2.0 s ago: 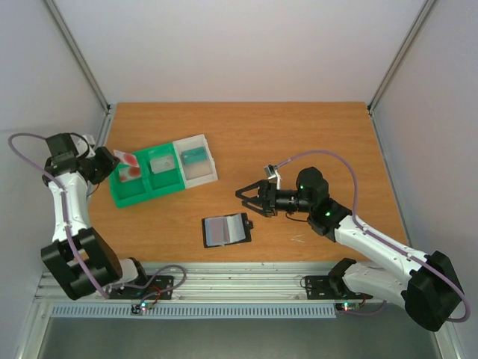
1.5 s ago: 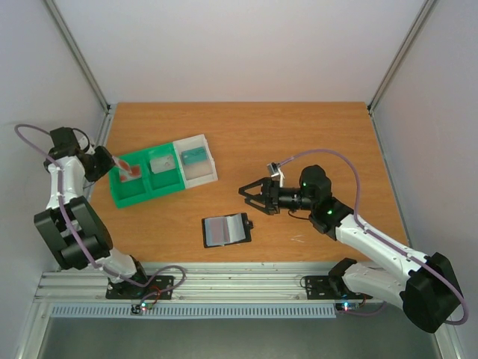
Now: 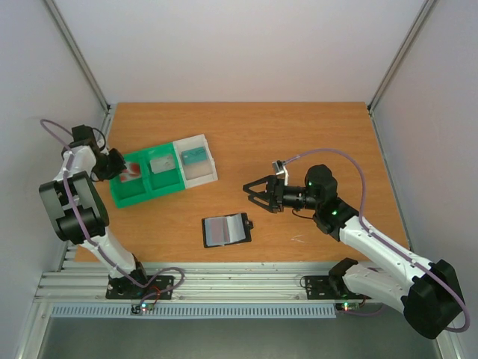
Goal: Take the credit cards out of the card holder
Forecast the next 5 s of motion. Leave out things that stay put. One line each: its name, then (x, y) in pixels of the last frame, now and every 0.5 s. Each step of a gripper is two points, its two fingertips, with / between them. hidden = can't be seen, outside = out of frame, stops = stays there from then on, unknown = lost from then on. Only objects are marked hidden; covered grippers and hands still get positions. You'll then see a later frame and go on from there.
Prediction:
robot's left gripper: (121, 171)/(125, 167) (111, 167)/(123, 157) (115, 175)/(135, 158) (147, 187)/(162, 174) (179, 210)/(194, 202) (187, 219)/(200, 211) (190, 220)/(202, 211) (194, 219)/(203, 211) (201, 219)/(211, 210) (207, 217)/(214, 210) (207, 220)/(215, 213)
robot's right gripper: (244, 188)/(249, 197) (246, 191)/(253, 200) (251, 190)/(266, 198) (250, 202)/(264, 209) (233, 221)/(242, 222) (223, 229)/(231, 230) (225, 232)/(228, 232) (225, 233)/(225, 233) stops

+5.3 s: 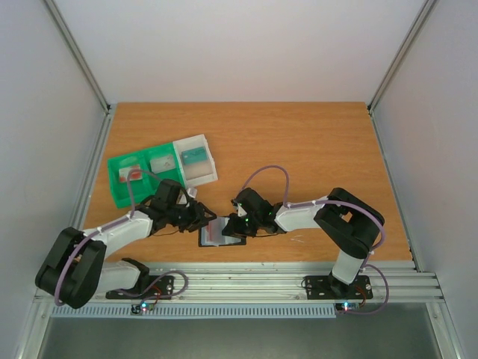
robot's left gripper: (209, 222)/(216, 216) (216, 224)/(223, 219) (222, 223)/(229, 219) (224, 223)/(232, 218) (218, 222)/(226, 218) (216, 225)/(224, 222) (216, 226)/(224, 223) (219, 226)/(227, 222) (222, 225)/(226, 223) (223, 223)/(223, 223) (222, 224)/(222, 224)
robot's right gripper: (223, 234)/(223, 234) (223, 233)/(226, 234) (230, 230)/(234, 230) (239, 224)/(244, 224) (236, 228)/(240, 229) stops

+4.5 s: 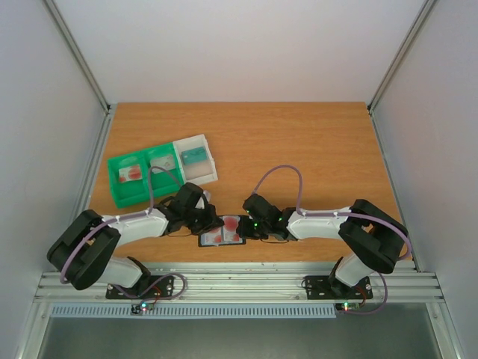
white card with red circles: (232, 229) (231, 229) (230, 229) (229, 229) (226, 229) (225, 230) (226, 230) (224, 229) (220, 225) (222, 225) (227, 234)
robot's right gripper: (237, 231)/(239, 231) (237, 231)/(238, 231) (236, 231)/(237, 231) (236, 231)/(237, 231) (236, 232)/(237, 232) (235, 232)/(237, 233) (231, 229)/(232, 229) (230, 228)/(232, 229) (233, 228)/(235, 228) (234, 218)/(237, 217) (242, 221)/(247, 217)

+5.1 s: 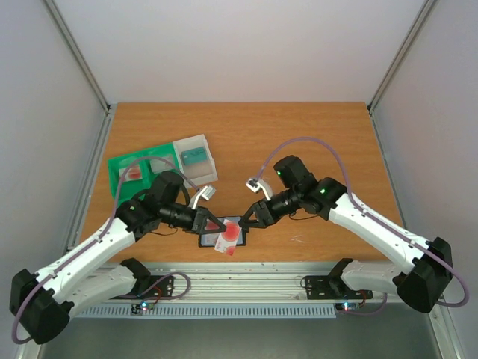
white card with red circles: (228, 238) (229, 239) (228, 241) (225, 211) (223, 185) (223, 182) (222, 182) (221, 183) (200, 179) (174, 173) (152, 168)
robot's left gripper: (225, 229)/(225, 229) (225, 231)/(225, 231) (224, 231)/(225, 231) (200, 208)/(215, 207) (196, 205)/(206, 196) (207, 195)/(210, 189) (211, 188)/(212, 187) (212, 189)/(212, 189) (193, 177)/(193, 177) (168, 175)/(168, 175) (139, 165)/(139, 165)
robot's right gripper: (240, 224)/(244, 221) (236, 227)/(238, 226) (235, 229)/(236, 229) (234, 212)/(234, 212) (235, 179)/(235, 179) (235, 179)/(235, 179) (235, 180)/(235, 180) (239, 188)/(244, 194) (248, 197)/(261, 204) (250, 203)/(265, 209) (253, 208)/(269, 212)

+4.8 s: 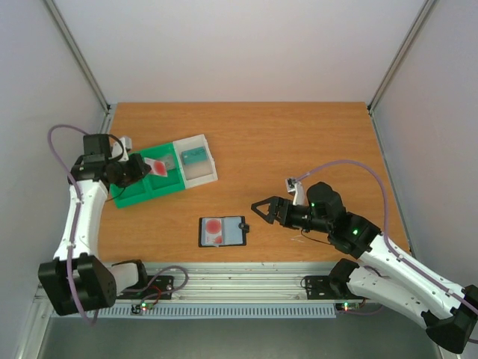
white card with red circles: (155, 168) (145, 168) (135, 168) (130, 168) (132, 168) (131, 168) (130, 171) (130, 174) hidden hidden (130, 174)
robot's left gripper: (149, 168)/(149, 168) (125, 170)/(125, 169) (121, 167)/(121, 167) (124, 164)/(124, 163) (126, 164)/(126, 164) (123, 166)/(125, 165) (115, 165)/(121, 161) (108, 166)/(129, 148) (143, 180)/(159, 167) (178, 199)/(189, 193) (197, 219)/(200, 218)
robot's right gripper: (252, 207)/(268, 212) (253, 208)/(270, 211) (254, 206)/(271, 209) (255, 203)/(273, 206) (259, 201)/(277, 205) (259, 201)/(277, 204) (259, 201)/(278, 205) (258, 201)/(278, 206) (251, 206)/(271, 209) (241, 214)/(250, 215) (225, 222)/(233, 223)

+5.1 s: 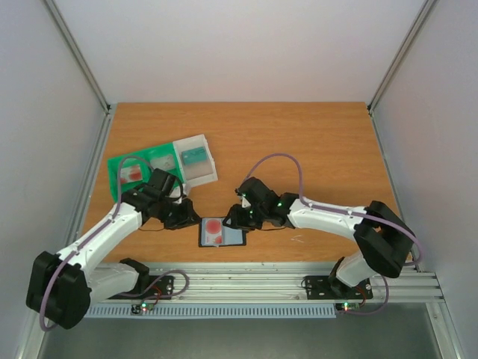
white card with red circles: (214, 231) (214, 231) (214, 231) (214, 231) (214, 231) (214, 231) (215, 231) (217, 231) (217, 231) (220, 229) (225, 227)
robot's left gripper: (199, 221)/(201, 220) (203, 228)/(204, 228) (203, 231)/(203, 231) stops
robot's right gripper: (224, 223)/(231, 224) (221, 230)/(227, 231) (219, 230)/(223, 231) (221, 231)/(223, 231) (220, 230)/(223, 231) (220, 230)/(223, 231) (222, 231)/(222, 231) (224, 229)/(225, 229) (222, 229)/(224, 230) (226, 228)/(226, 228) (231, 223)/(231, 223)

